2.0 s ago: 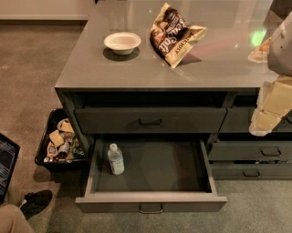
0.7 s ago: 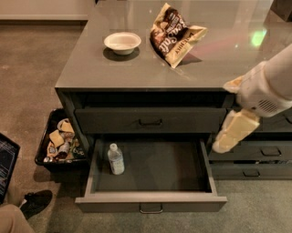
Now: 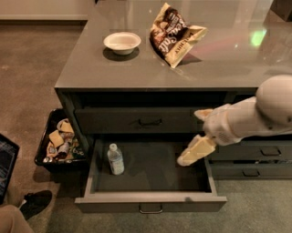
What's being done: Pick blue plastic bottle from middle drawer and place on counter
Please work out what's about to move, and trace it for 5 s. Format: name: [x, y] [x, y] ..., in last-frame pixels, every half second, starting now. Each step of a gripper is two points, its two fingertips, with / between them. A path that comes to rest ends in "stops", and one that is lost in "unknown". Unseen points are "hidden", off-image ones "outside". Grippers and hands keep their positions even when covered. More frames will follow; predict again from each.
clear plastic water bottle: [116, 160] [116, 160] [116, 160] [116, 160] [116, 160] [116, 160] [116, 160] [116, 160] [115, 160] [113, 161] [110, 162]
robot gripper: [180, 162]/[195, 113] [162, 169]/[180, 123] [146, 172]/[165, 130] [144, 174]/[162, 133] [137, 178]/[154, 140] [128, 181]/[144, 144] [116, 182]/[133, 145] [108, 178]/[126, 144] [103, 174]/[119, 147] [103, 170]/[115, 150] [104, 165]/[111, 152]

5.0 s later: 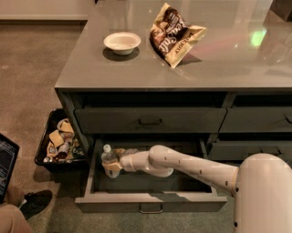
clear plastic water bottle: [110, 162] [121, 157] [134, 149] [148, 139] [161, 129] [168, 123] [172, 120] [177, 103] [179, 81] [177, 58] [170, 48]
robot gripper: [104, 165]/[111, 152] [115, 161]/[122, 147] [128, 153]/[135, 138] [142, 144]/[149, 128] [156, 135]/[163, 117] [162, 129]/[170, 109] [165, 126]/[173, 106] [170, 111]/[179, 89] [172, 89]/[180, 65] [170, 67]/[179, 40] [162, 55]/[173, 31]

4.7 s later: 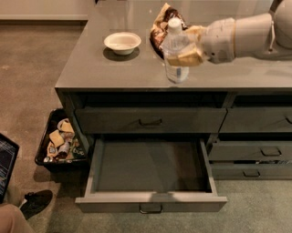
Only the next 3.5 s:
clear plastic water bottle: [176, 52] [167, 47] [164, 46] [163, 48] [160, 54] stops
robot gripper: [168, 60]/[178, 34] [160, 52]/[170, 30] [156, 49]/[167, 30] [155, 50]/[165, 33] [152, 54]/[162, 39] [152, 54]/[163, 40] [151, 54]/[163, 39] [150, 54]/[162, 38]

